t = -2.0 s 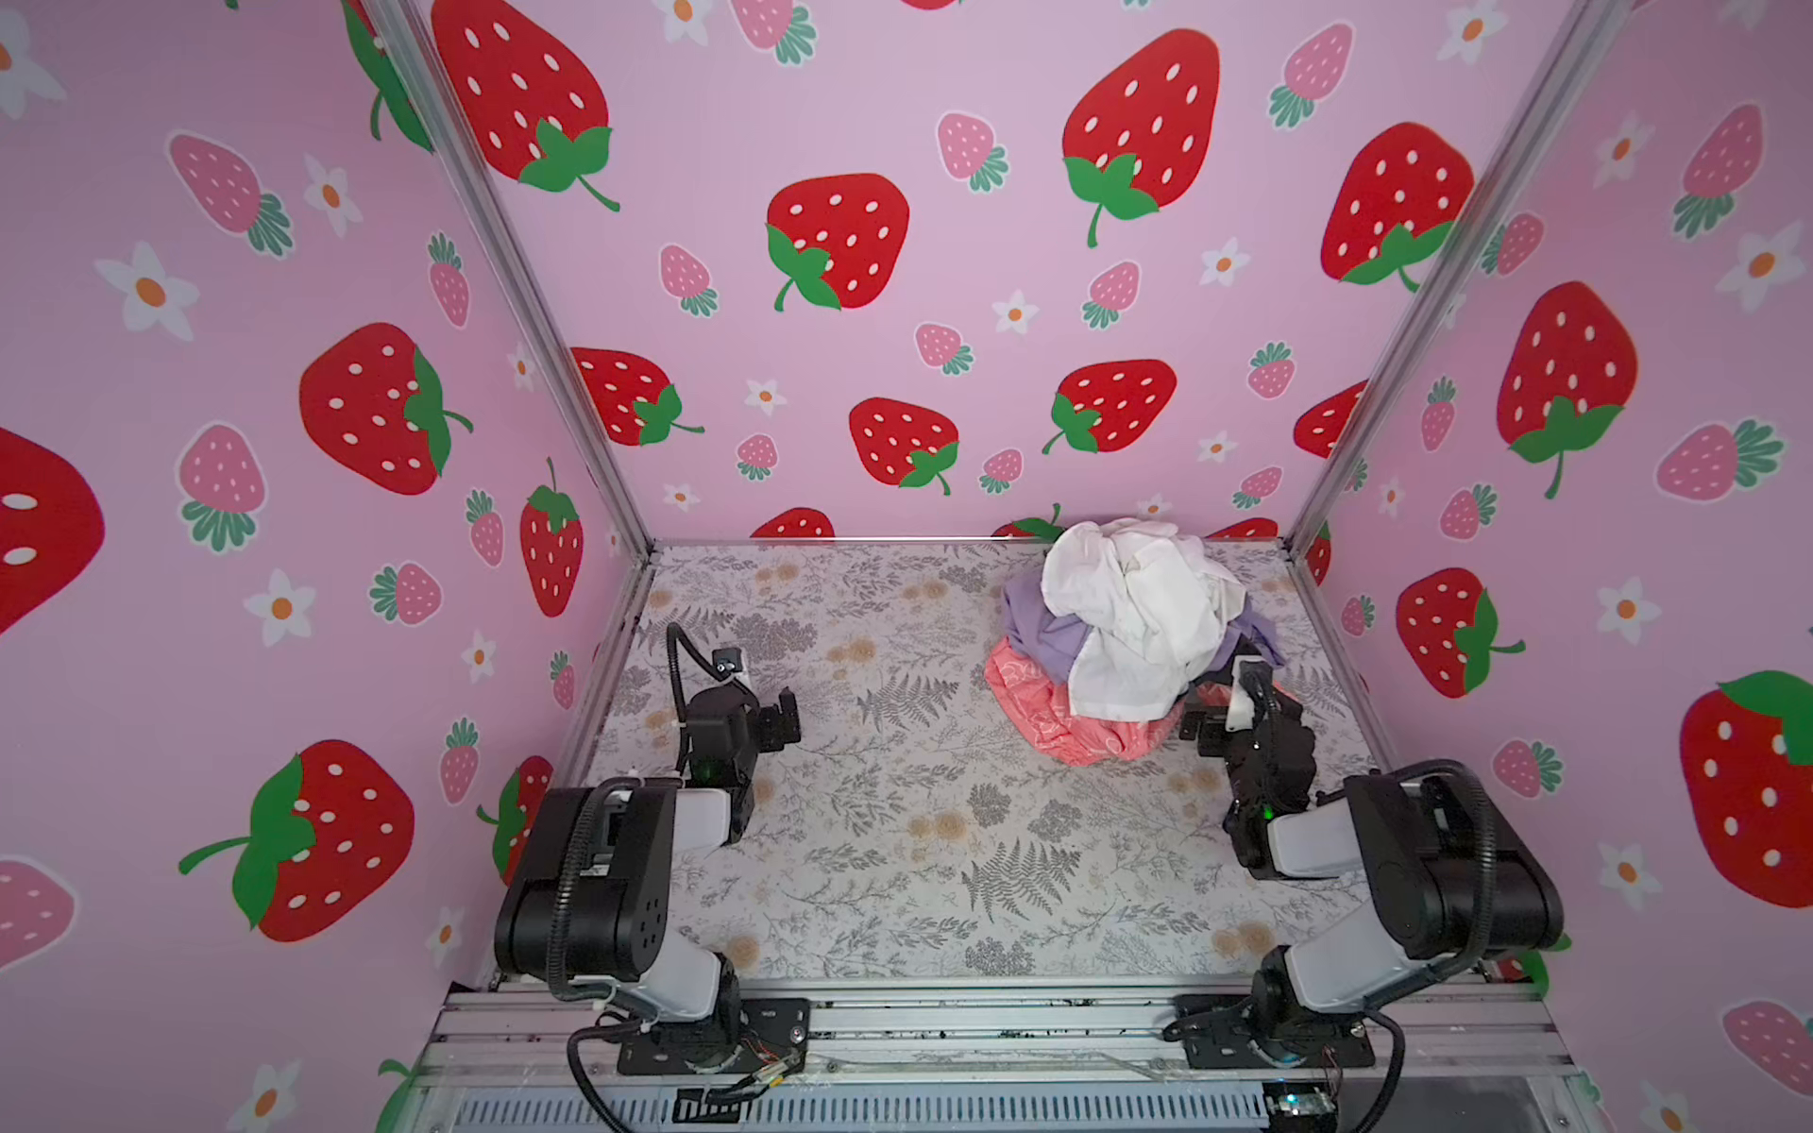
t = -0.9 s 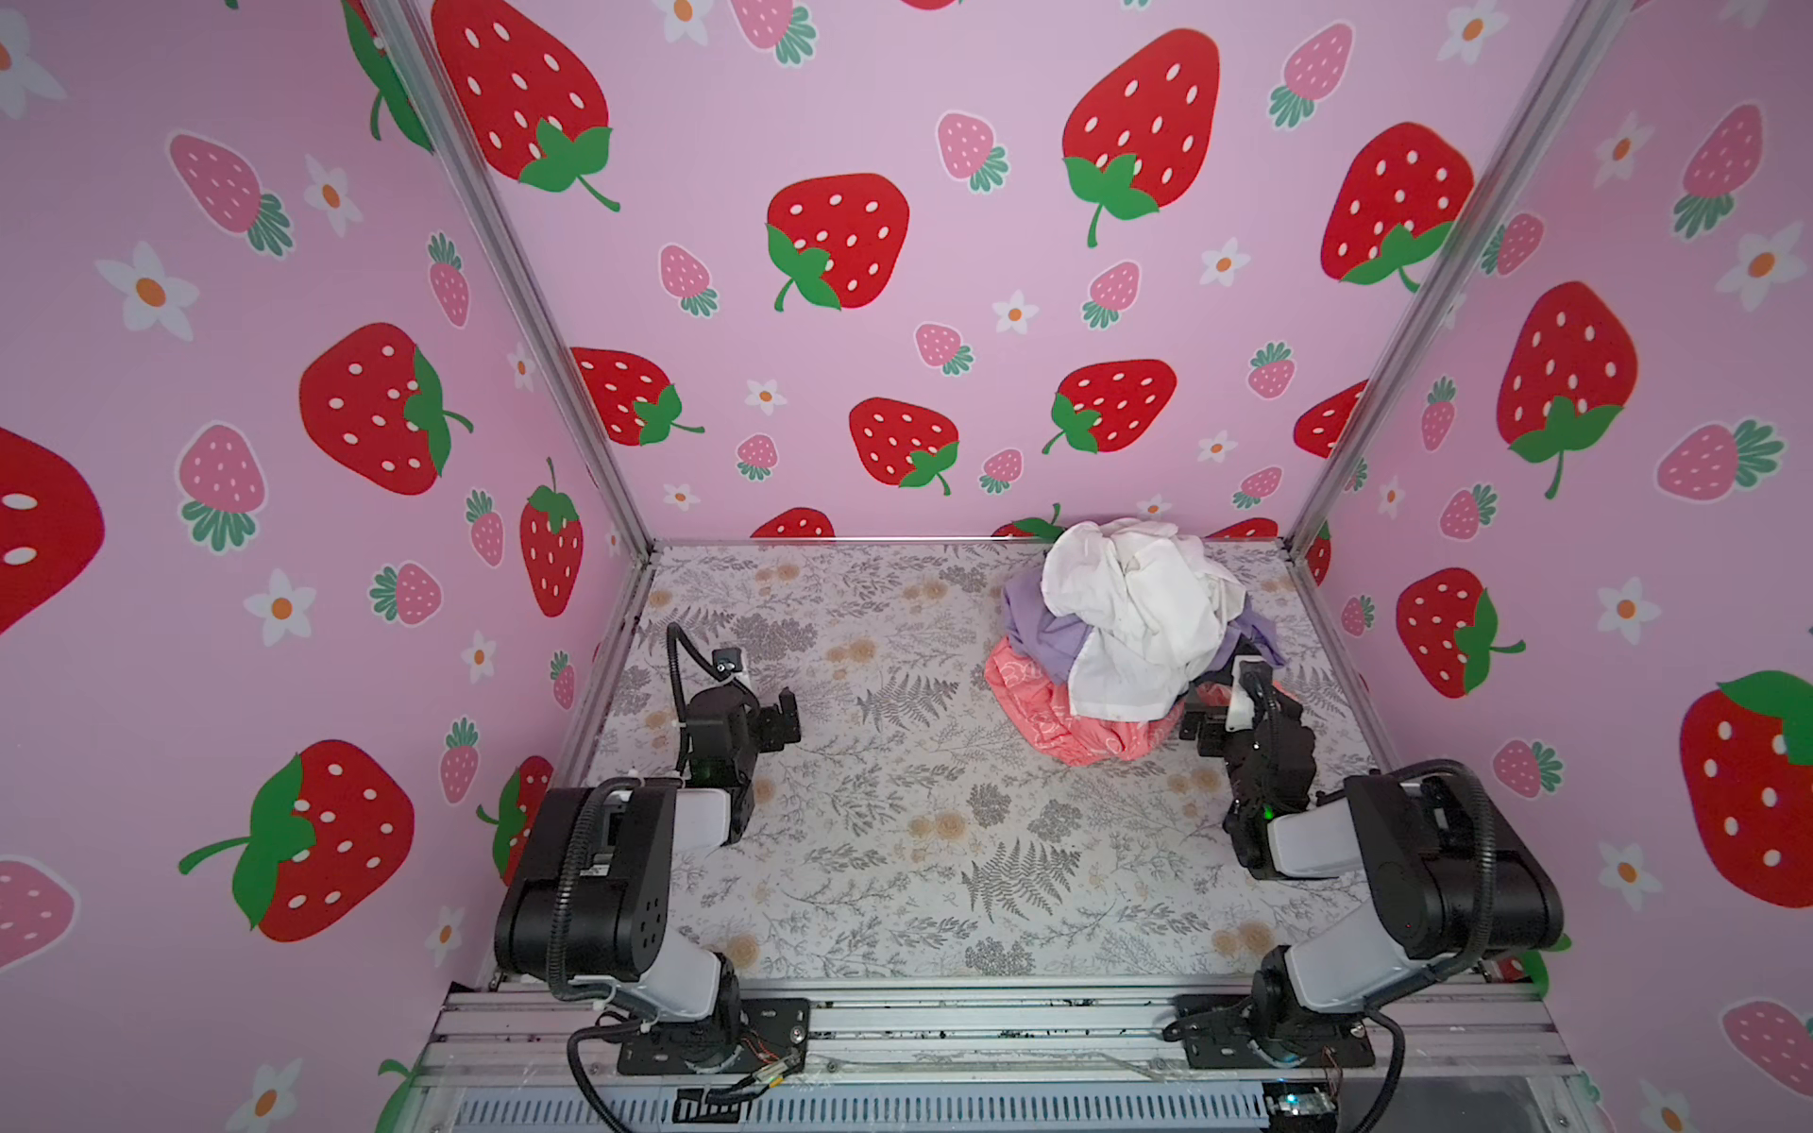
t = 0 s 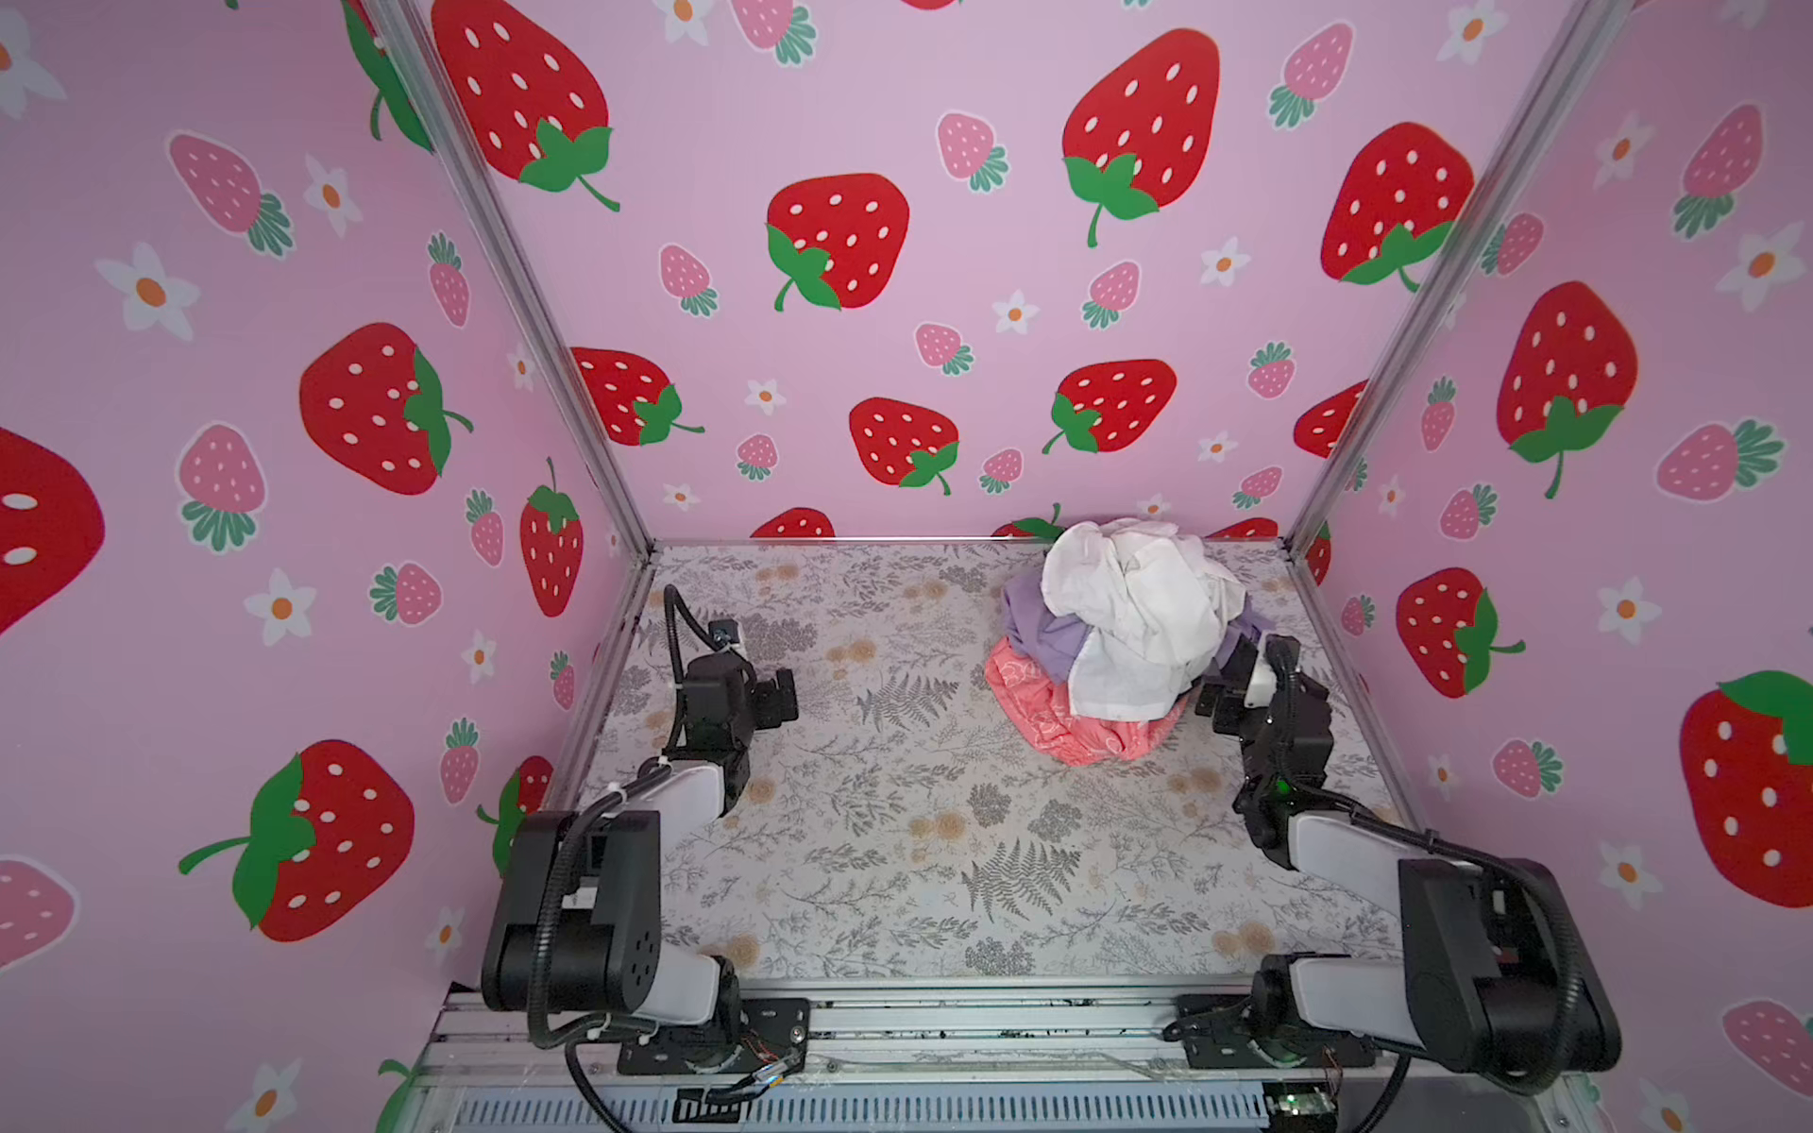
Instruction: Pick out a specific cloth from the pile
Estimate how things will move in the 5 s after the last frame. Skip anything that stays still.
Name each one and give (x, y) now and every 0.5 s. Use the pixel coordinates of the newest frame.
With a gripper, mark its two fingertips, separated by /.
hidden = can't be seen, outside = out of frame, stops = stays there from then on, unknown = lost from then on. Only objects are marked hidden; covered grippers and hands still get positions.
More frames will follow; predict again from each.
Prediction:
left gripper: (788, 697)/(785, 671) (804, 668)/(810, 643) (856, 685)/(867, 671) (864, 684)/(874, 671) (873, 683)/(881, 671) stops
right gripper: (1198, 705)/(1207, 680) (1176, 683)/(1181, 649) (1105, 677)/(1102, 640) (1060, 667)/(1055, 634) (1014, 657)/(1009, 629) (1012, 657)/(1006, 631) (1015, 653)/(1012, 635) (1021, 642)/(1018, 634) (1028, 625)/(1025, 616) (1035, 607)/(1032, 599) (1040, 597)/(1037, 588)

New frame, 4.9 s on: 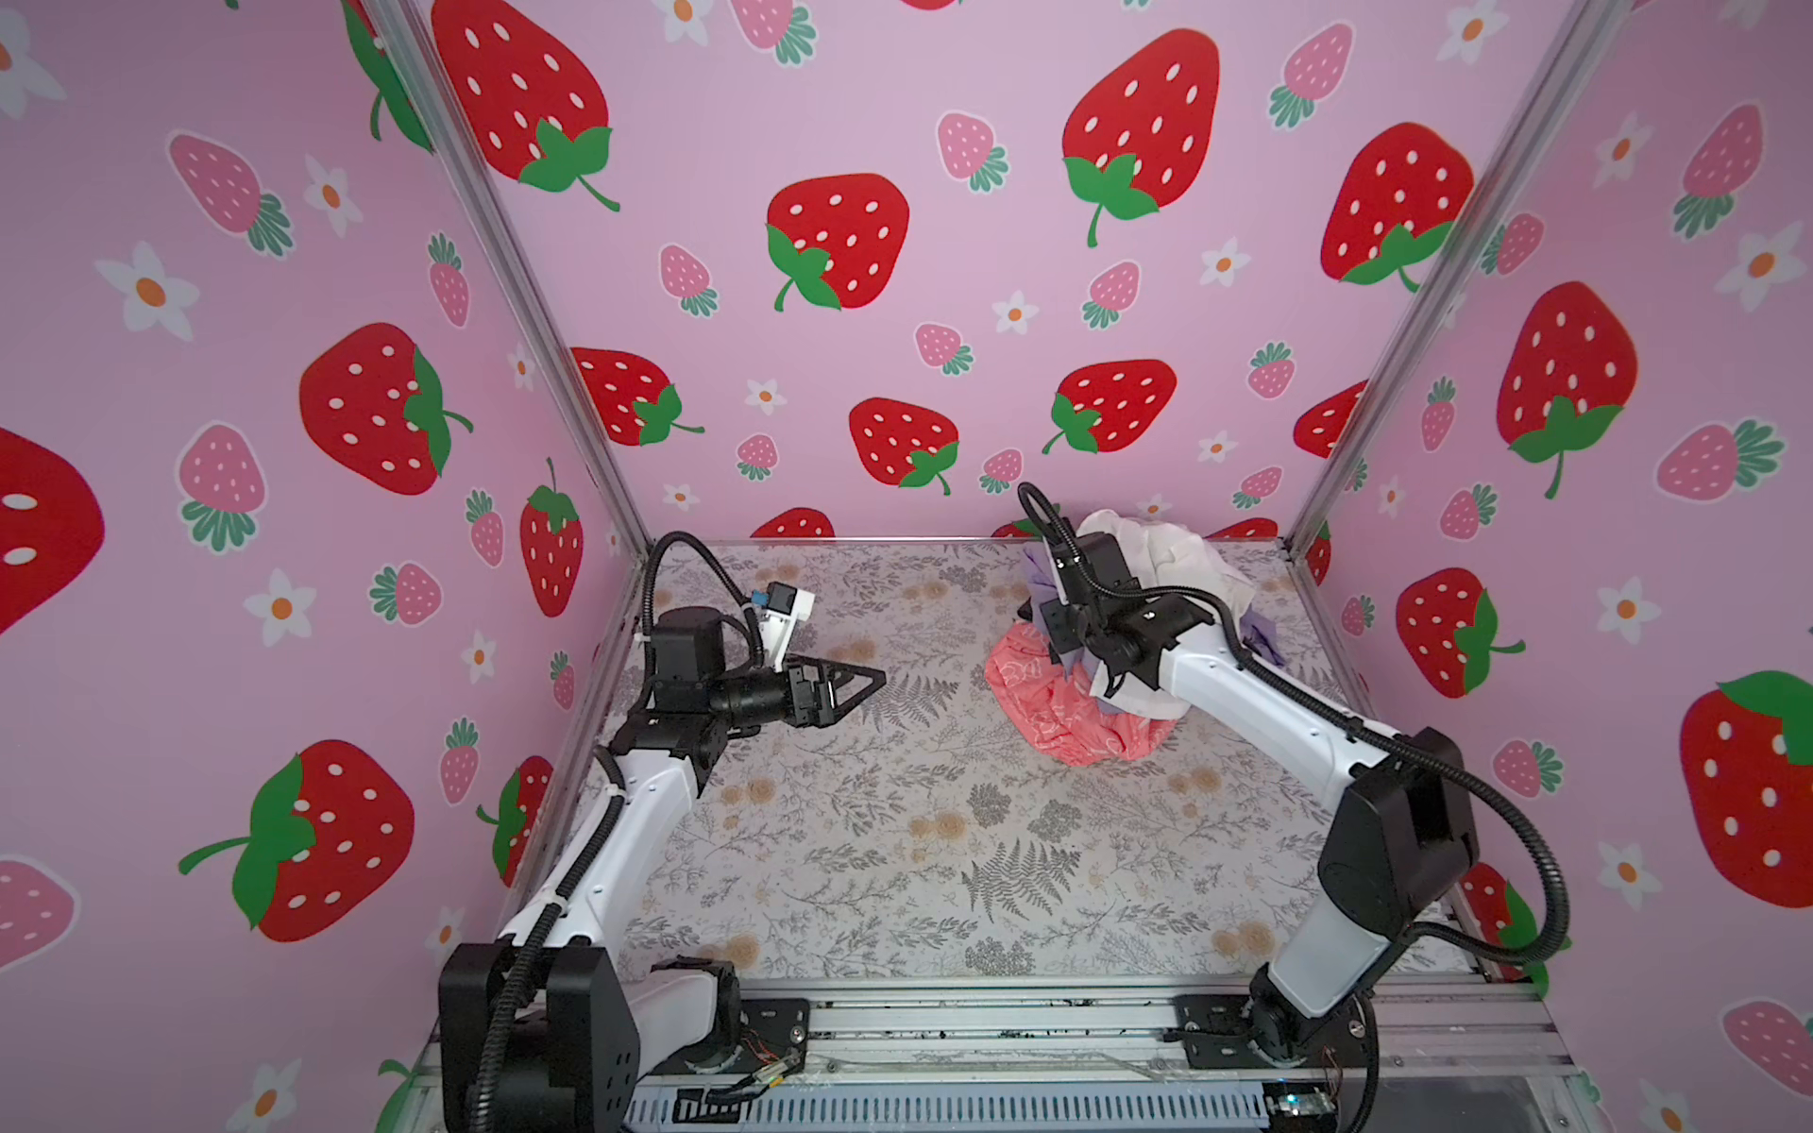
lavender cloth: (1074, 606) (1074, 606) (1071, 610) (1071, 612) (1068, 612) (1059, 605) (1049, 596) (1036, 579) (1024, 557) (1018, 535) (1014, 514)
white cloth: (1161, 603) (1164, 606) (1169, 613) (1172, 621) (1175, 631) (1173, 643) (1169, 656) (1162, 666) (1153, 672) (1141, 673) (1126, 669)
right gripper: (1040, 598)/(1037, 589) (1040, 592)/(1037, 583) (1040, 583)/(1037, 575) (1036, 575)/(1035, 566) (1029, 554)/(1031, 545) (1022, 544)/(1025, 535) (1018, 525)/(1021, 517) (1006, 499)/(1008, 491) (998, 475)/(1003, 466) (999, 449)/(1005, 440) (997, 424)/(1003, 415)

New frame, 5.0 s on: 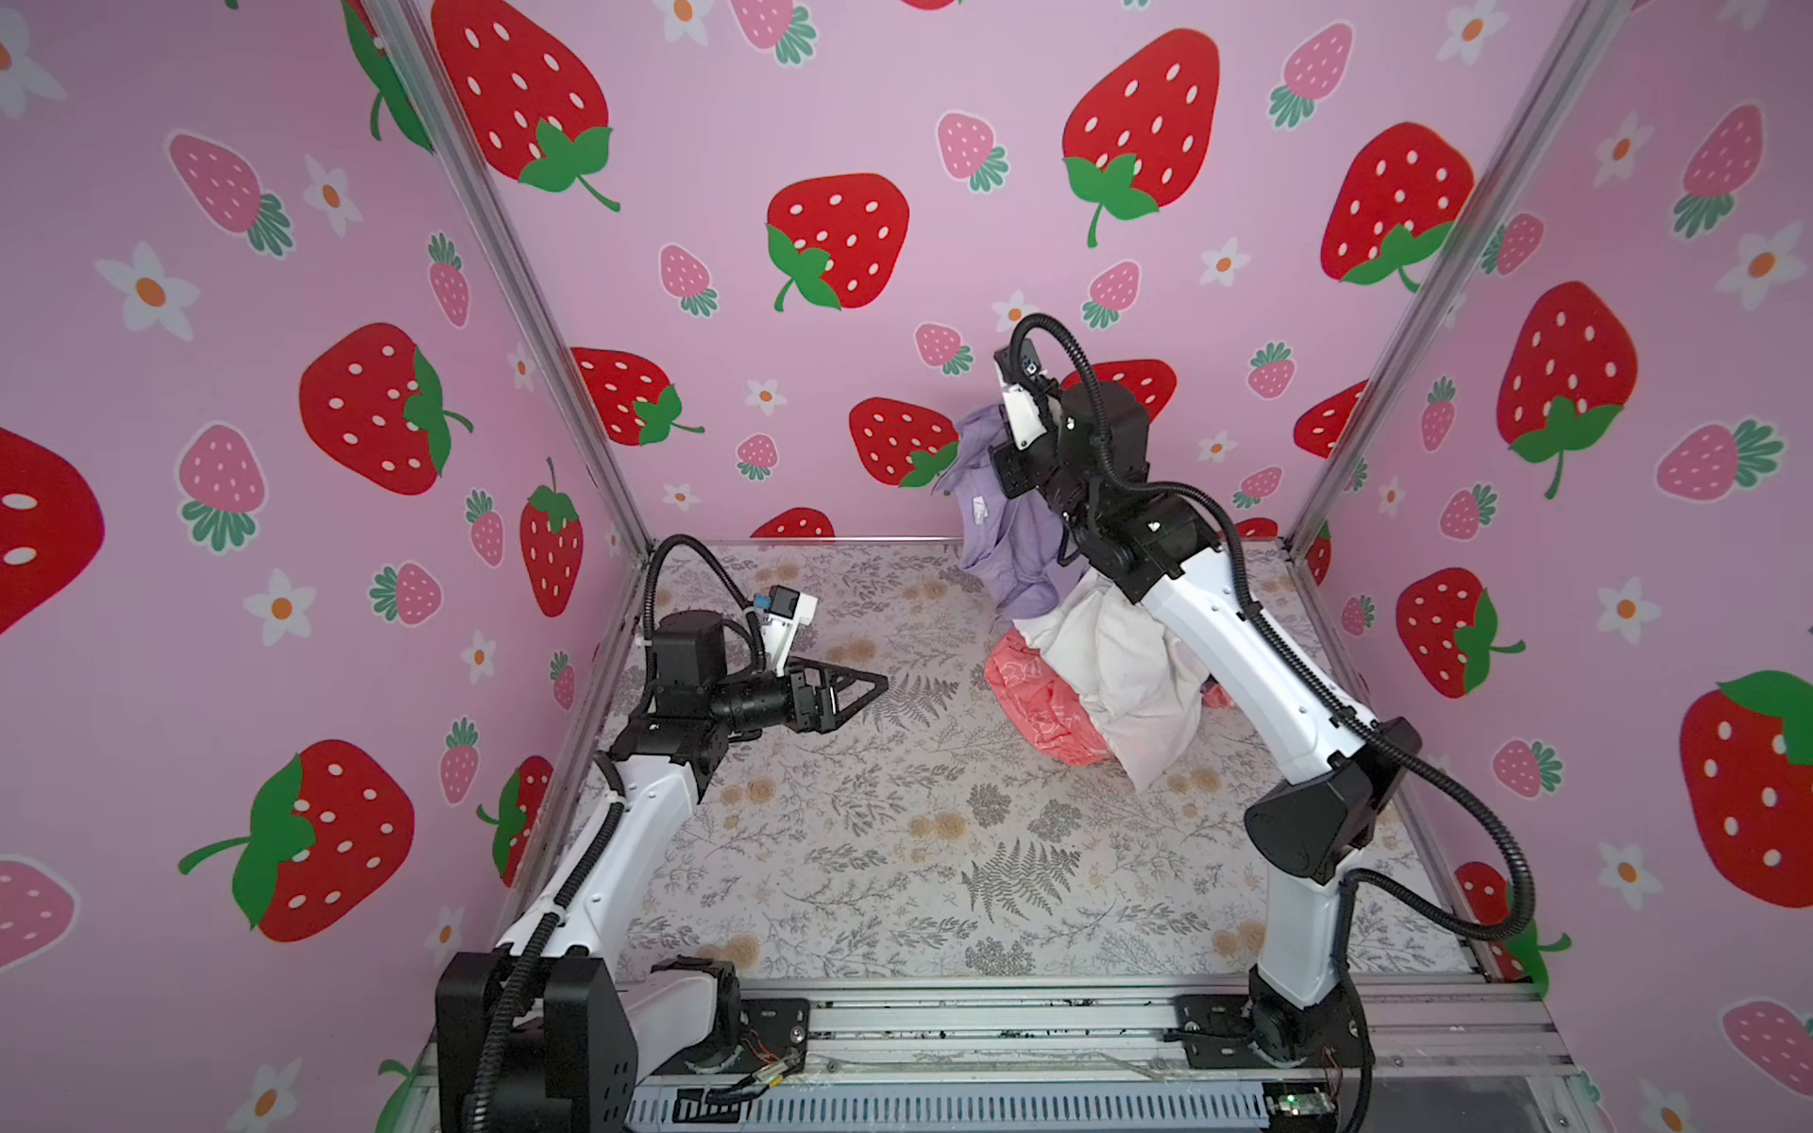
lavender cloth: (1014, 513) (1017, 501) (1019, 485) (1016, 472) (992, 482) (1031, 445) (1097, 439) (1151, 445) (1155, 462) (1001, 508) (841, 562)
left gripper: (881, 688)/(889, 677) (881, 688)/(889, 677) (881, 688)/(889, 677) (881, 688)/(889, 677) (881, 688)/(889, 677) (882, 688)/(889, 678) (884, 688)/(889, 680) (884, 688)/(889, 680) (882, 686)/(873, 672) (873, 686)/(832, 656) (863, 692)/(814, 655)
right gripper: (997, 422)/(1003, 414) (1003, 399)/(1009, 391) (1013, 375)/(1021, 367) (1037, 330)/(1048, 321) (1048, 303)/(1060, 295) (1102, 265)/(1113, 259) (1176, 243)/(1188, 238) (1261, 243)/(1273, 238) (1225, 237)/(1237, 230) (976, 309)/(985, 301) (817, 432)/(822, 424)

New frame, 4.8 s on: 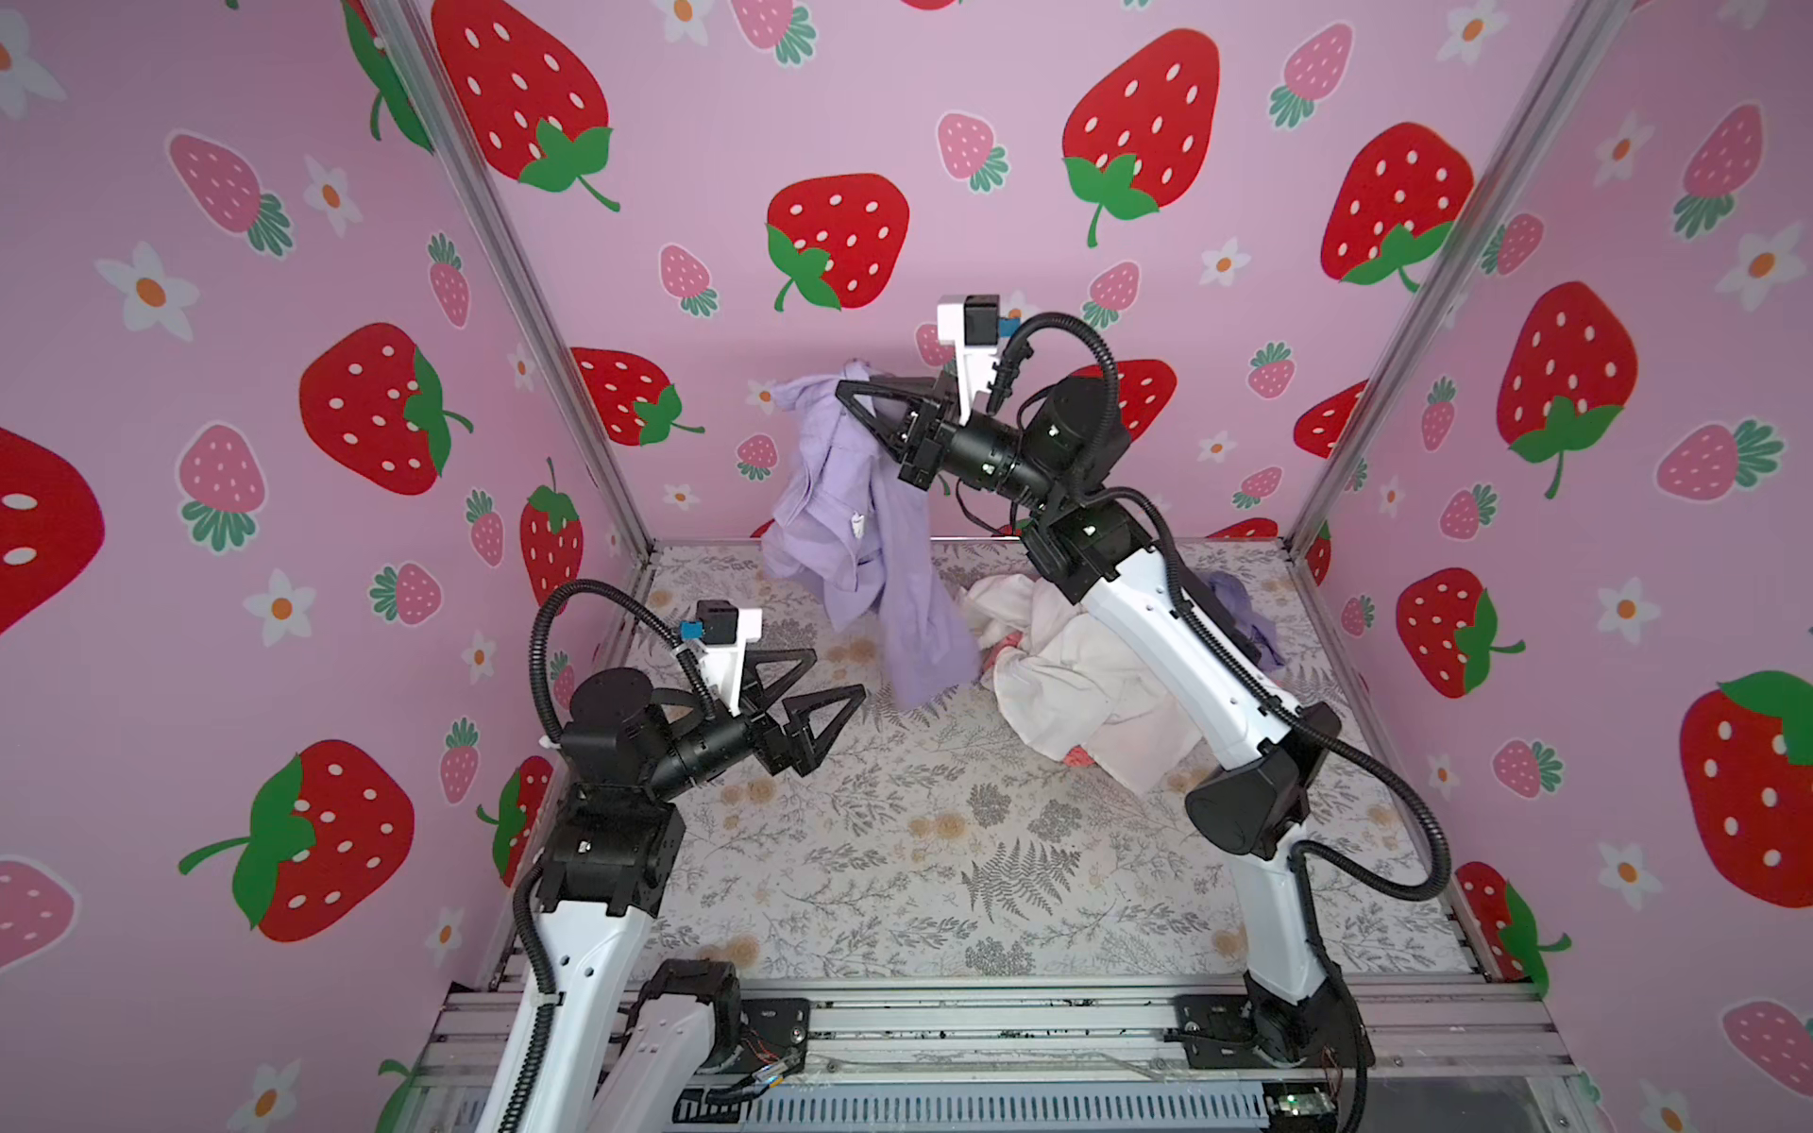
lavender cloth: (861, 530) (811, 609) (819, 671) (820, 700) (811, 700) (798, 686) (790, 674) stops
left gripper: (864, 691)/(816, 654) (861, 694)/(811, 657) (863, 694)/(814, 659) (865, 692)/(817, 659) (867, 689)/(819, 657) (867, 685)/(822, 658) (867, 683)/(827, 663) (867, 683)/(830, 663) (867, 684)/(823, 667) (856, 686)/(811, 669) (789, 693)/(785, 664)
right gripper: (836, 391)/(841, 382) (788, 495)/(793, 486) (807, 613)/(811, 604) (819, 685)/(821, 674) (819, 715)/(819, 701) (806, 707)/(803, 688) (800, 695)/(794, 670) (813, 688)/(807, 662) (913, 687)/(902, 658) (1047, 674)/(1031, 643) (1166, 681)/(1171, 644)

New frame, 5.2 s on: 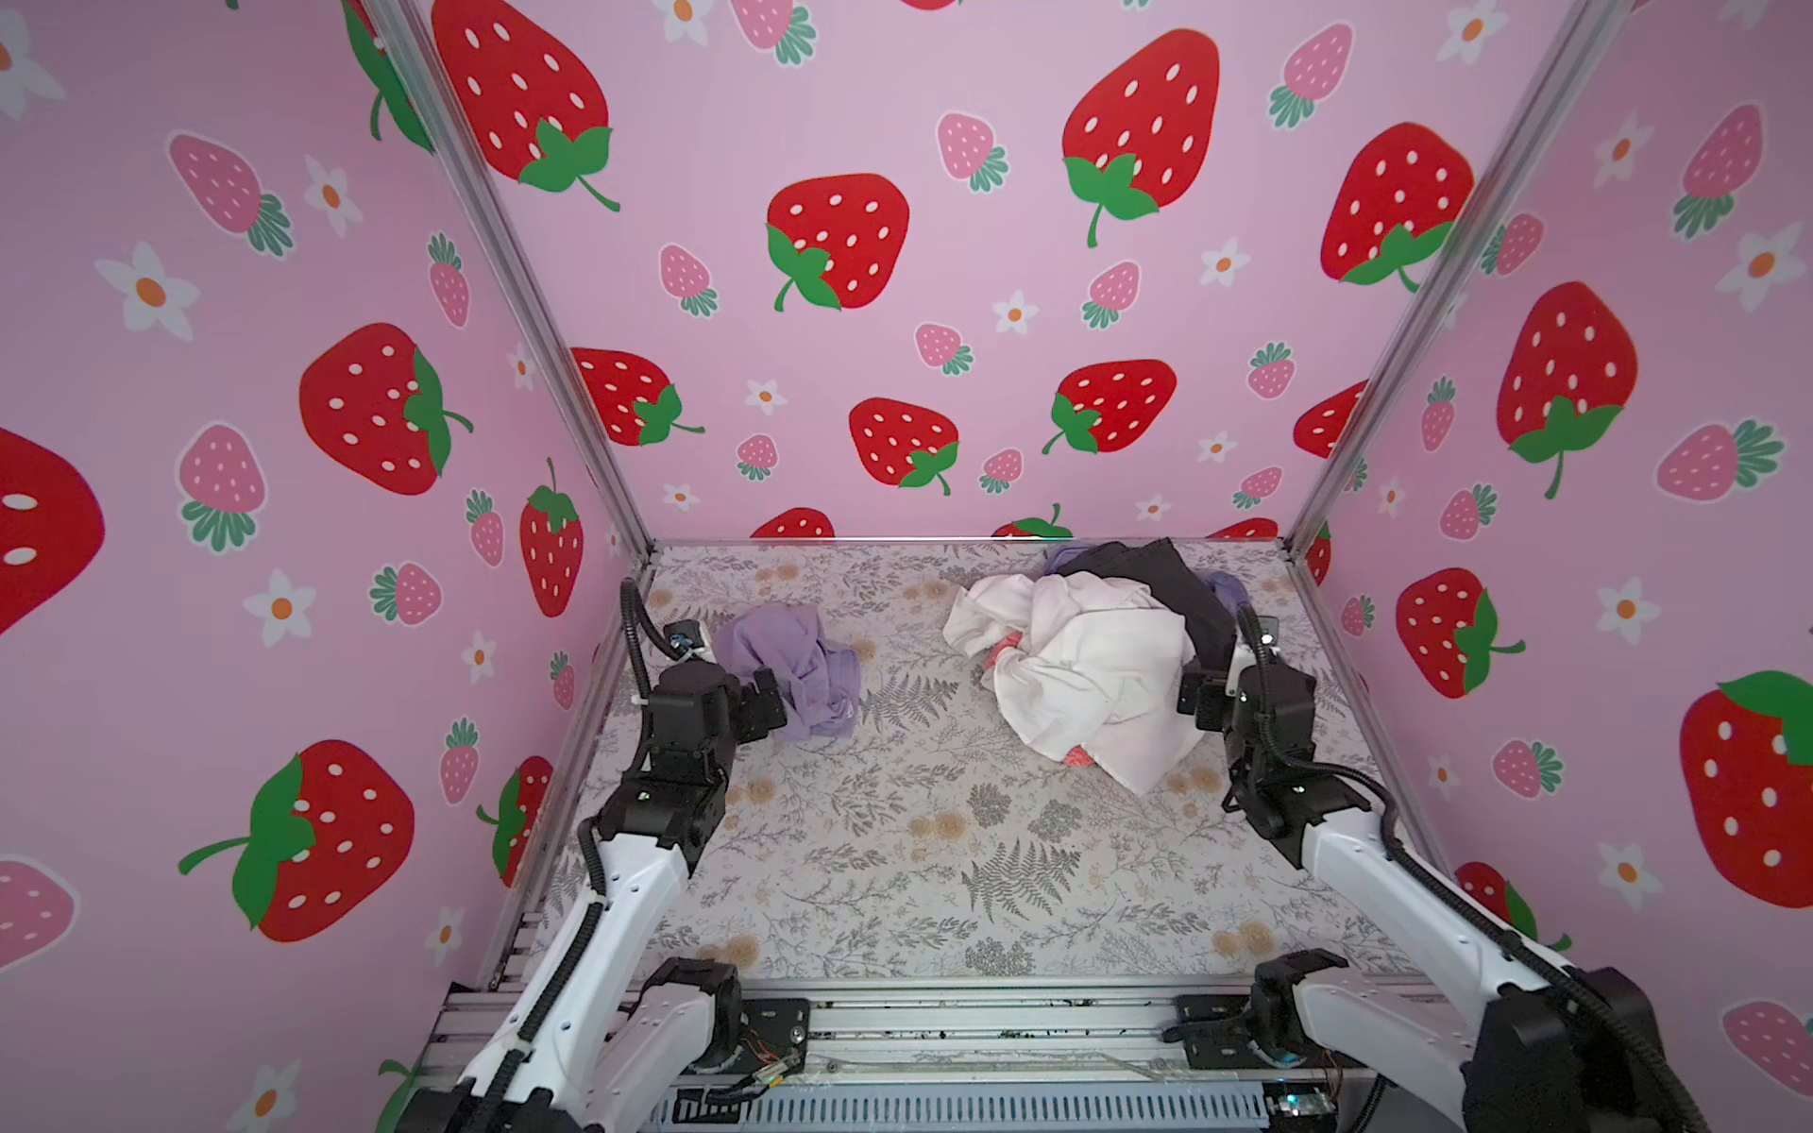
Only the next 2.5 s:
left gripper: (776, 697)/(768, 671) (771, 700)/(669, 719) (782, 705)/(683, 719) (785, 702)/(759, 702) (788, 714)/(785, 691) (788, 714)/(785, 691)

